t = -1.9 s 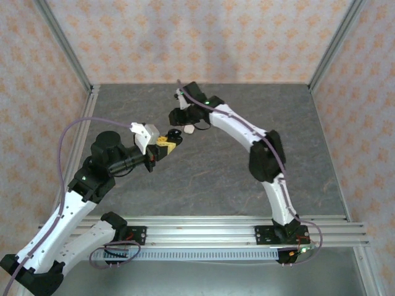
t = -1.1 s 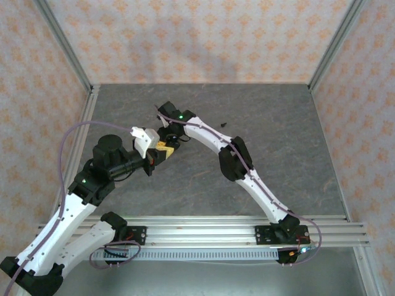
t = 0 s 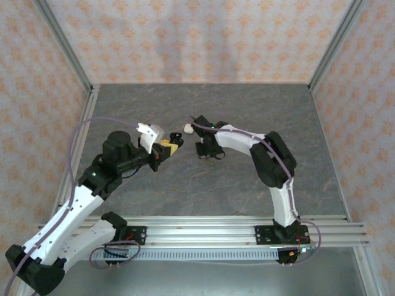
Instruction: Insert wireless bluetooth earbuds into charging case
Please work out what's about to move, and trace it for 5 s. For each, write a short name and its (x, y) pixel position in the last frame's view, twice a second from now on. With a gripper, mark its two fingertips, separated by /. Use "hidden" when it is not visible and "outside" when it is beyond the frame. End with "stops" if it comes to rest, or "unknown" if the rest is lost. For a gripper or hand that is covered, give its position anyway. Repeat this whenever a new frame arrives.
black charging case: (177, 139) (179, 139) (180, 139) (180, 139) (181, 138) (181, 138) (183, 133) (187, 128) (189, 126) stops
black earbud: hidden (215, 160) (215, 160) (215, 160) (215, 160) (217, 155) hidden (192, 118) (191, 120) (188, 121) (187, 123)
robot's left gripper: (173, 144)/(174, 144) (177, 143)/(177, 143) (177, 143)/(177, 143) (177, 144)/(178, 144) (179, 143)/(179, 143) (179, 143)/(179, 143) (180, 136)/(180, 136) (186, 133)/(186, 133) stops
robot's right gripper: (204, 156)/(205, 156) (209, 158)/(216, 156) (206, 156)/(214, 153) (210, 160)/(216, 158) (211, 160)/(213, 159) (213, 153)/(215, 152) (210, 125)/(212, 125) (203, 108)/(204, 108) (190, 118)/(191, 117) (190, 120)/(190, 119) (188, 120)/(189, 119)

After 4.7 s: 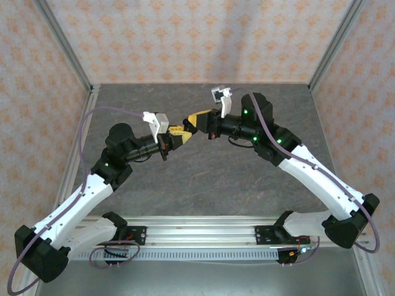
black earbud: (188, 122) (187, 124) (187, 126) (187, 126) (187, 126) (188, 127) (188, 127) hidden (193, 128) (193, 130) hidden
robot's right gripper: (191, 119)/(191, 119) (187, 122)/(188, 121) (189, 122)/(190, 121) (190, 122)/(190, 121) (189, 123)/(190, 122) (191, 122)/(192, 122) (190, 124)/(190, 123) (187, 128)/(192, 123) (196, 118)/(204, 113) (193, 120)/(198, 116) (190, 129)/(195, 125)

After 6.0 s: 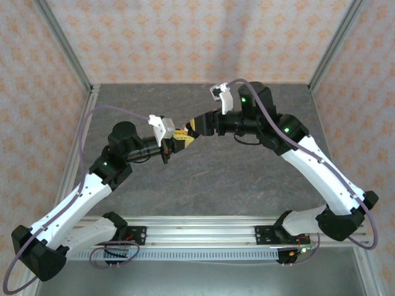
black charging case: (193, 130) (194, 128) (194, 126) (195, 124) (195, 122) (199, 122) (204, 122) (205, 122) (206, 122) (205, 125) (204, 127)
black earbud: hidden hidden (195, 127) (196, 126) (195, 124) hidden hidden hidden hidden hidden (207, 128)
robot's left gripper: (191, 136)/(191, 136) (191, 134)/(191, 134) (192, 131)/(192, 131) (194, 129)/(194, 129) (193, 122)/(196, 128) (192, 122)/(198, 132) (203, 126)/(207, 135) (206, 125)/(209, 130) (207, 126)/(208, 129) (206, 129)/(207, 132) (202, 130)/(203, 133)
robot's right gripper: (191, 125)/(199, 118) (197, 119)/(204, 116) (192, 123)/(197, 122) (191, 122)/(194, 122) (192, 118)/(194, 119) (200, 116)/(203, 114) (201, 120)/(205, 117) (202, 121)/(206, 118) (201, 121)/(208, 117) (207, 121)/(217, 116) (210, 128)/(215, 127)

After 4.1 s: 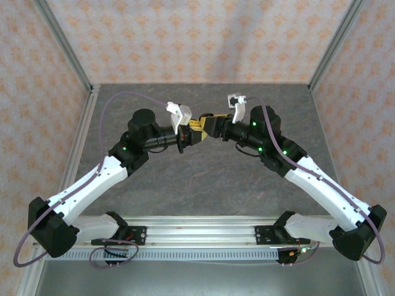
black charging case: (206, 122) (205, 125) (203, 127) (201, 128) (199, 129) (199, 130) stops
black earbud: hidden hidden (207, 128) hidden hidden hidden hidden (200, 133) stops
robot's left gripper: (207, 126)/(208, 129) (205, 131)/(206, 133) (201, 130)/(202, 132) (198, 131)/(200, 133) (197, 133)/(198, 135) (197, 136)/(198, 138) stops
robot's right gripper: (200, 123)/(208, 118) (212, 120)/(221, 116) (206, 130)/(212, 129) (200, 128)/(208, 127) (199, 130)/(204, 129) (197, 132)/(202, 131) (199, 132)/(201, 132) (202, 129)/(204, 128) (202, 130)/(204, 129) (198, 133)/(206, 131) (209, 123)/(218, 122)

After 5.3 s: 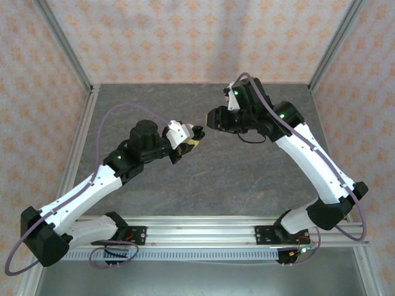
robot's right gripper: (206, 124)/(213, 123) (198, 132)/(205, 131) (200, 133)/(202, 133) (202, 131)/(203, 131) (204, 133)/(205, 132) (205, 131)/(205, 131) (204, 133)/(205, 132) (203, 133)/(203, 132) (204, 128)/(204, 128) (202, 134)/(202, 134) (200, 137)/(204, 133)

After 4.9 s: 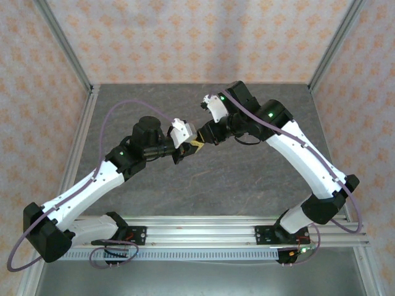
black charging case: (202, 136) (202, 134) (201, 129) (198, 126) (198, 126) (199, 130) (202, 134) stops
robot's left gripper: (201, 140)/(202, 142) (201, 139)/(202, 141) (199, 133)/(200, 135) (197, 130)/(199, 133) (196, 130)/(197, 133) (198, 134)/(199, 136) (203, 140)/(204, 143) stops
robot's right gripper: (201, 136)/(203, 133) (198, 137)/(206, 131) (206, 127)/(214, 127) (199, 128)/(206, 128) (198, 127)/(201, 127) (201, 130)/(201, 130) (204, 136)/(204, 136) (198, 140)/(202, 133) (197, 137)/(205, 129) (200, 128)/(209, 123) (202, 130)/(210, 127)

